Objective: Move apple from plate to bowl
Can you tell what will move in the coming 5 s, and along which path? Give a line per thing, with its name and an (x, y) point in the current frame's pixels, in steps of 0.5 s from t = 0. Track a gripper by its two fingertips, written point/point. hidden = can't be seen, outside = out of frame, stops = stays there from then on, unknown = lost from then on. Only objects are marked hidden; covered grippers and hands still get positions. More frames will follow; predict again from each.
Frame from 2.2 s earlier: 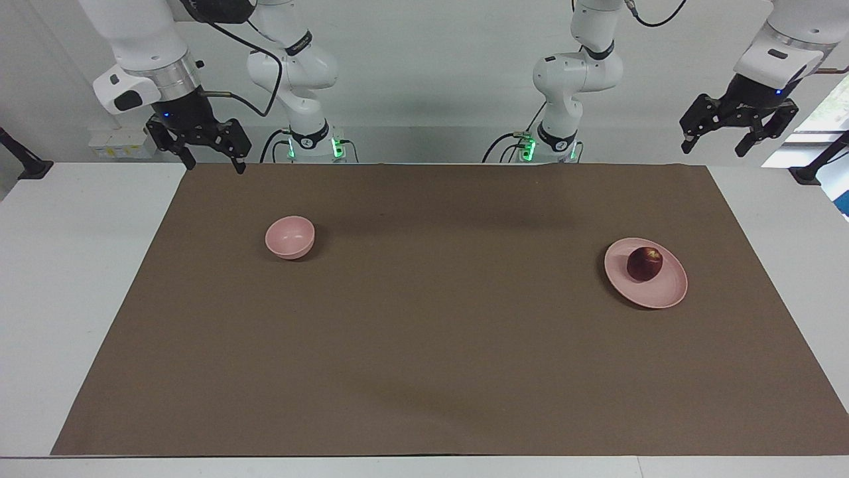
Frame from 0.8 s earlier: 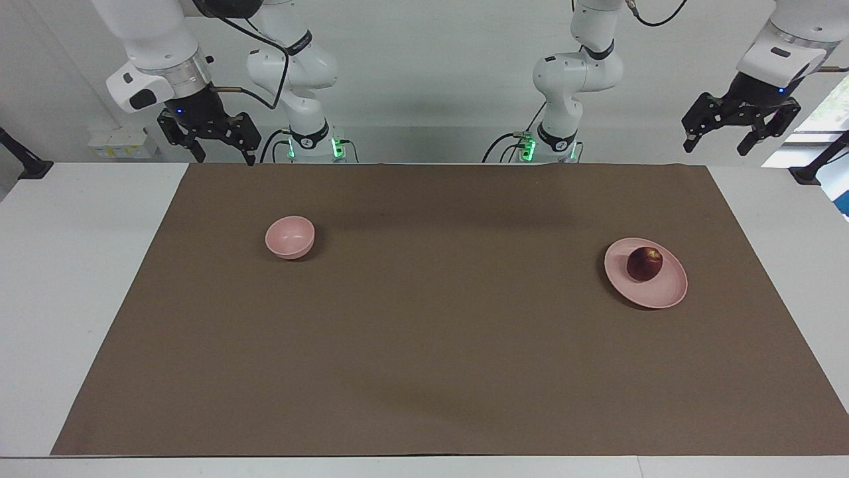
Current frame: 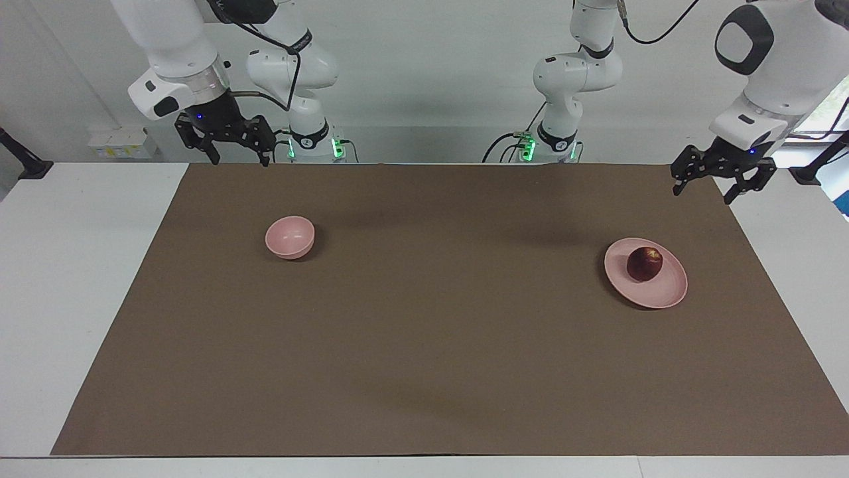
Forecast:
dark red apple: (645, 263) (645, 263) (645, 263) (645, 263) (645, 263) (645, 259) (587, 252) (512, 240) (488, 233) (480, 229) (472, 228)
robot's left gripper: (678, 193)/(726, 200) (661, 234)/(703, 242) (644, 260)/(681, 267) (638, 265)/(668, 270) (640, 266)/(661, 269) (640, 259)/(663, 262) (583, 251)/(605, 253) (506, 240)/(527, 240) (481, 232)/(503, 233) (467, 227)/(489, 229) (467, 227)/(491, 230)
robot's right gripper: (218, 161)/(265, 163) (249, 186)/(292, 185) (296, 219)/(333, 218) (346, 231)/(379, 235) (391, 226)/(421, 234) (435, 219)/(459, 232) (458, 216)/(479, 233) (468, 224)/(483, 246) (469, 231)/(482, 255) (471, 226)/(486, 248) (474, 229)/(485, 246)

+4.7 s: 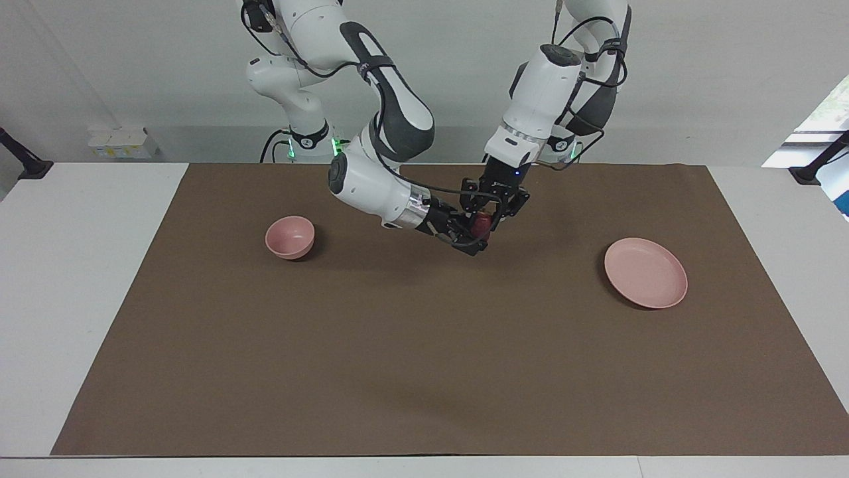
dark red apple: (478, 228) (468, 228) (449, 227) (415, 228) (375, 237) (328, 244) (302, 238) stops
robot's left gripper: (467, 227)/(489, 229) (467, 225)/(503, 229) (507, 210)/(546, 213) (581, 216)/(627, 220) (657, 183)/(709, 187) (670, 172)/(721, 176) (667, 170)/(717, 174) (662, 166)/(712, 170) stops
robot's right gripper: (473, 228)/(485, 247) (472, 231)/(484, 248) (444, 237)/(457, 253) (410, 235)/(430, 244) (365, 248)/(391, 252) (317, 257)/(346, 257) (289, 249)/(317, 248) (284, 247)/(310, 245) (276, 245)/(309, 244) (250, 222)/(291, 222) (216, 186)/(261, 187)

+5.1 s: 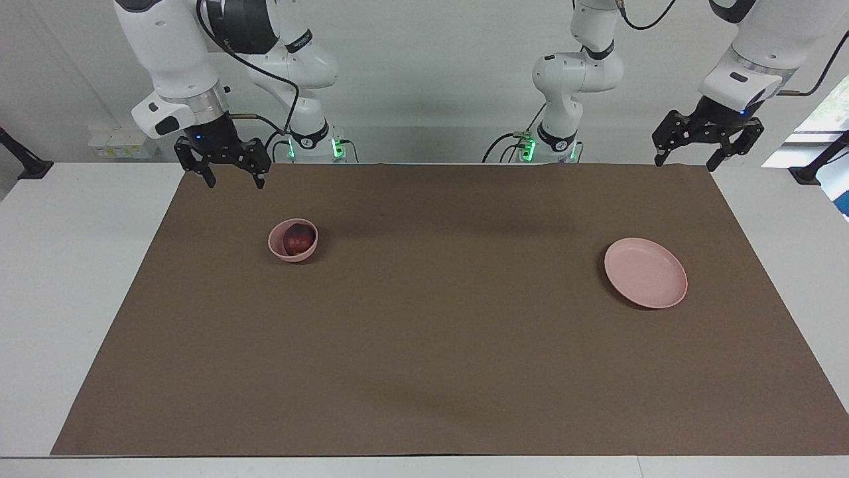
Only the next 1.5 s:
robot's right gripper: (215, 185)/(260, 186) (201, 164)/(249, 166) stops

